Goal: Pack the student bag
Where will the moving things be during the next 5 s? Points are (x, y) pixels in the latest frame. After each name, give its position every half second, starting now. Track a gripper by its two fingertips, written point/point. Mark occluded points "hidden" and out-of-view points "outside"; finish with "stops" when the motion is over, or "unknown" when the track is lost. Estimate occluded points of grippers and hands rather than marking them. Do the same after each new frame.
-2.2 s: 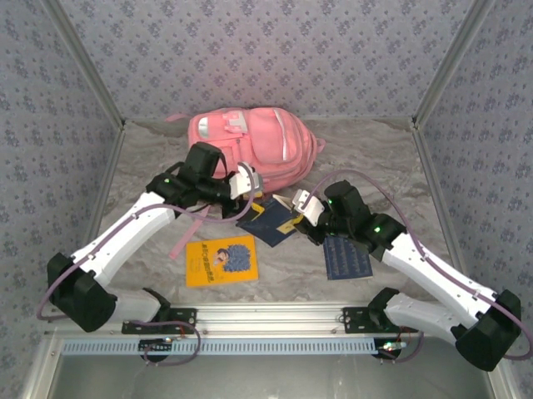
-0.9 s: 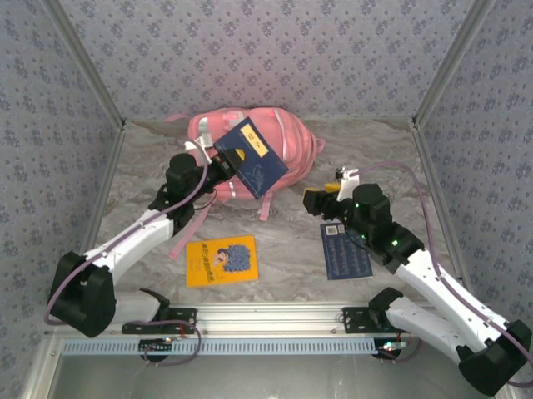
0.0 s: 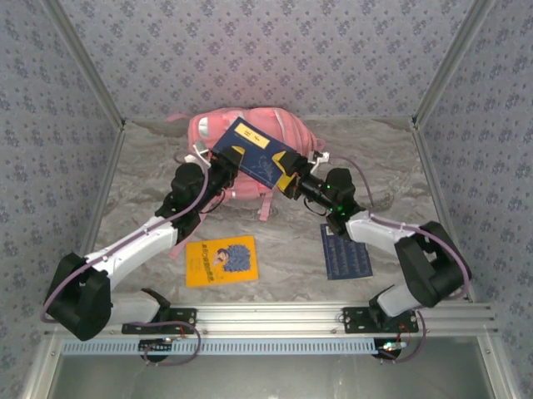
pink backpack: (251, 153) (251, 153) (251, 153) (251, 153) (251, 153) (251, 153) (251, 153) (253, 155) (258, 160) (264, 165) (266, 168)
navy book with yellow label: (255, 155) (251, 155) (288, 167) (324, 178) (346, 186) (346, 187) (345, 187) (343, 184) (337, 174) (322, 170) (294, 171)
robot's left gripper: (242, 151)/(242, 150) (242, 154)/(242, 152) (248, 136)/(259, 127) (281, 129)/(289, 127) (285, 130)/(291, 128) (279, 135)/(286, 133) (285, 141)/(291, 138) (288, 140)/(288, 140) (272, 125)/(272, 125) (270, 138)/(270, 138) (267, 137)/(267, 137)
robot's right gripper: (274, 157)/(273, 173) (277, 152)/(277, 153) (343, 160)/(343, 162) (368, 180)/(369, 182) (367, 181)/(368, 183) (365, 182)/(366, 183) (364, 182)/(365, 184) (365, 180)/(366, 182) (368, 167)/(369, 169) (338, 157)/(339, 159) (303, 164)/(304, 166)

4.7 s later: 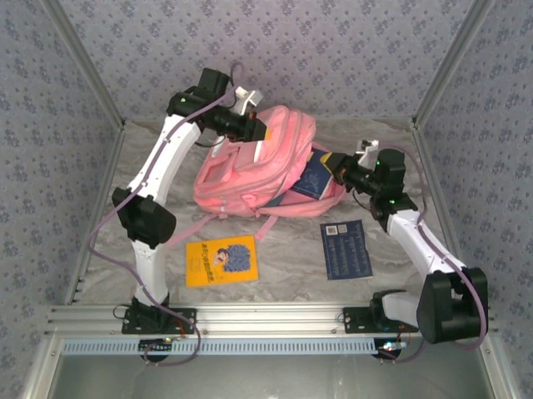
pink backpack: (266, 167) (265, 168) (265, 168) (257, 164) (235, 157) (231, 165) stops
navy book with yellow label: (311, 172) (282, 170) hidden hidden hidden hidden hidden hidden hidden hidden hidden
navy book with barcodes: (346, 250) (346, 250) (346, 250) (346, 250) (346, 250) (346, 250) (345, 250) (329, 248) (310, 246) stops
robot's left gripper: (269, 137)/(269, 137) (266, 136)/(266, 136) (266, 136)/(266, 136) (256, 129)/(256, 129) (226, 123)/(226, 123) (251, 149)/(258, 149) (273, 191)/(282, 191) (288, 231)/(296, 231) (289, 239)/(295, 239) stops
robot's right gripper: (322, 159)/(322, 160) (295, 162)/(296, 163) (270, 158)/(271, 159) (255, 156)/(270, 168) (290, 150)/(310, 161) (332, 202)/(356, 215) (351, 234)/(372, 253) (322, 235)/(342, 250) (314, 237)/(330, 249) (315, 241)/(326, 250) (316, 239)/(326, 246)

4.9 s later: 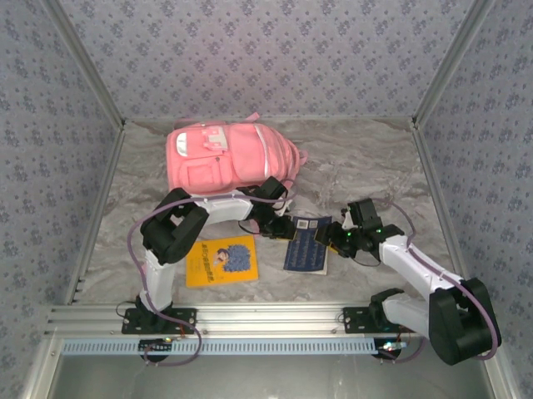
navy book with barcodes: (308, 245) (307, 239) (306, 233) (305, 228) (305, 223) (305, 219) (306, 202) (308, 182) (307, 180) (318, 182) (330, 195)
robot's left gripper: (289, 239)/(293, 239) (289, 239)/(293, 239) (280, 222)/(288, 220) (291, 219)/(298, 214) (288, 220)/(296, 216) (292, 216)/(298, 211) (301, 202)/(301, 201) (298, 179)/(298, 178) (298, 179)/(298, 177) (295, 182)/(297, 177) (261, 144)/(268, 140)
robot's right gripper: (316, 239)/(326, 246) (321, 243)/(323, 244) (322, 237)/(323, 238) (320, 226)/(320, 227) (321, 223)/(322, 224) (321, 220)/(321, 220) (319, 211)/(327, 227) (307, 200)/(311, 219) (321, 179)/(321, 191) (326, 186)/(326, 187) (352, 199)/(352, 201)

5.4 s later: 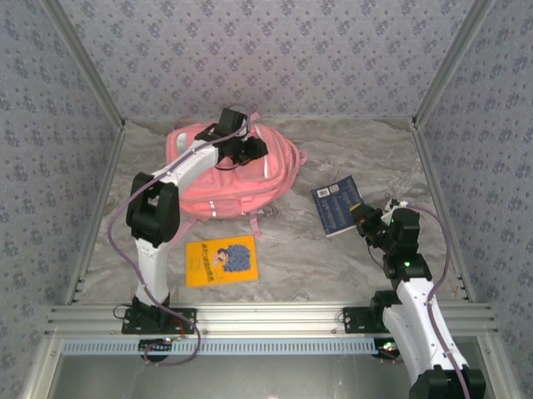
pink backpack: (232, 168) (232, 168) (247, 170) (261, 172) (279, 174) (281, 175) (281, 173) (281, 172) (271, 161) (268, 168) (268, 168)
navy book with barcodes: (339, 206) (337, 209) (341, 209) (346, 209) (344, 194) (323, 191) (291, 184) (277, 185) (265, 175) hidden hidden
robot's left gripper: (257, 157)/(265, 153) (262, 153)/(268, 150) (272, 148)/(272, 148) (297, 153)/(297, 153) (280, 128)/(280, 128) (284, 131)/(284, 131) (286, 128)/(286, 128) (284, 126)/(284, 126) (266, 113)/(266, 113) (267, 123)/(275, 120) (203, 192)/(214, 185)
robot's right gripper: (351, 208)/(352, 210) (350, 210)/(350, 212) (347, 212)/(348, 214) (357, 211)/(358, 212) (364, 194)/(365, 195) (330, 190)/(331, 192) (301, 179)/(302, 180) (269, 172)/(275, 176) (298, 163)/(315, 174) (322, 186)/(342, 193) (271, 236)/(290, 232)

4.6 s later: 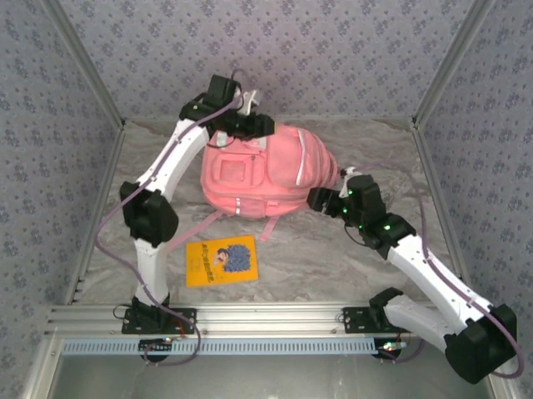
yellow illustrated book: (222, 261) (222, 261) (222, 261) (233, 264) (240, 265) (241, 266) (242, 267) (243, 266) (251, 253) (257, 243) (257, 248)
robot's left gripper: (266, 133)/(274, 131) (194, 212)/(206, 204) (180, 258)/(193, 246) (198, 263)/(210, 254) (207, 270)/(219, 261) (207, 272)/(219, 264) (207, 273)/(219, 267) (208, 273)/(220, 268) (200, 248)/(220, 244) (220, 213)/(236, 227) (237, 220)/(246, 242)
robot's right gripper: (311, 193)/(331, 198) (266, 242)/(286, 238) (255, 250)/(277, 248) (253, 252)/(271, 254) (263, 254)/(279, 257) (270, 268)/(282, 269) (273, 268)/(279, 268) (270, 264)/(274, 265) (280, 253)/(280, 253) (284, 238)/(284, 237) (284, 246)/(284, 246)

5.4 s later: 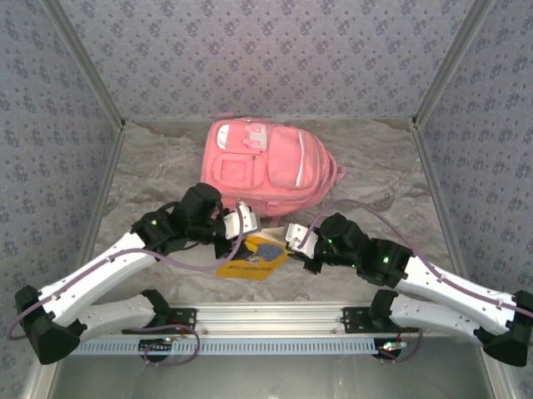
yellow illustrated book: (254, 254) (257, 233) (259, 213) (260, 197) (261, 182) (267, 180) (319, 182) (361, 194) (372, 202) stops
robot's left gripper: (253, 230)/(256, 247) (259, 234)/(260, 238) (247, 193)/(249, 194) (237, 167)/(238, 166) (238, 169)/(239, 167) (238, 174)/(239, 172) (229, 174)/(236, 167) (278, 144)/(291, 141) (300, 152)/(309, 150) (303, 159)/(312, 158) (305, 161)/(305, 161)
robot's right gripper: (286, 247)/(286, 247) (287, 240)/(291, 230) (308, 215)/(329, 202) (295, 194)/(304, 204) (277, 181)/(274, 194) (290, 178)/(289, 181) (328, 181)/(328, 183) (376, 191)/(378, 193) (382, 198)/(385, 200) stops

